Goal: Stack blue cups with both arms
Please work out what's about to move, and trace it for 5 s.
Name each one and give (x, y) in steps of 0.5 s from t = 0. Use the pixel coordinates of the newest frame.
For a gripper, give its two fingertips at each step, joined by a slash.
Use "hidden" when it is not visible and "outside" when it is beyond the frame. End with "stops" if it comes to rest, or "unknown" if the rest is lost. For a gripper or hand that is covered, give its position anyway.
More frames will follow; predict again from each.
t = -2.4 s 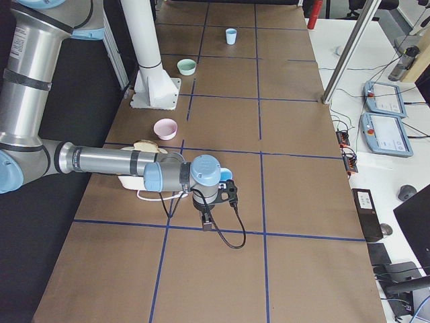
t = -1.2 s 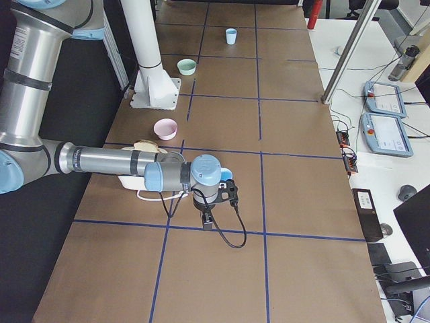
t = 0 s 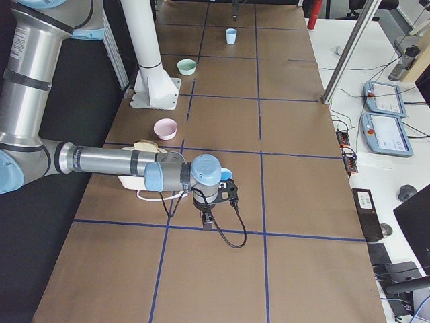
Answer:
light blue cup: (231, 36) (231, 36) (231, 36) (231, 36) (233, 38) (239, 42) (236, 61) (233, 81) (232, 90) stops
robot's left gripper: (236, 18)/(235, 24) (234, 25)/(233, 31) (232, 31)/(230, 37) (231, 35)/(231, 38) (233, 38)/(233, 38) (241, 47)/(241, 47) (235, 71)/(235, 71) (232, 87)/(232, 87) (231, 86)/(232, 90) (232, 67)/(231, 75) (237, 36)/(233, 43)

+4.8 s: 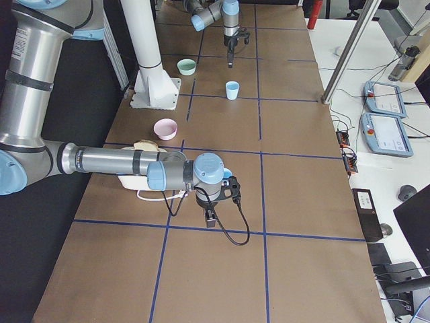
light blue cup: (224, 179) (224, 179) (224, 179) (224, 179) (224, 179) (224, 179) (224, 179) (227, 168) (237, 138) (237, 96) (233, 78)
robot's left gripper: (235, 45)/(232, 53) (241, 13)/(236, 18) outside/(229, 2) outside stops
robot's right gripper: (206, 200)/(211, 222) (208, 199)/(213, 221) (209, 198)/(213, 220) (218, 186)/(220, 208) (225, 173)/(226, 192) (222, 178)/(224, 196) (223, 182)/(224, 195) (226, 182)/(226, 183) (236, 147)/(236, 147) (236, 101)/(236, 101) (230, 81)/(230, 81)

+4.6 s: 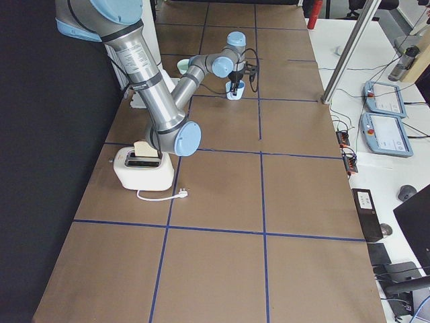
light blue cup: (236, 90) (233, 76) (232, 79) (232, 85) stops
robot's right gripper: (235, 95)/(235, 96) (230, 80)/(230, 81) (230, 81)/(230, 82) (229, 84)/(229, 85) (233, 81)/(230, 90) (249, 100)/(249, 113) (247, 140)/(251, 156) (222, 186)/(228, 207) (201, 207)/(204, 231) (195, 215)/(197, 239) (194, 217)/(195, 241)

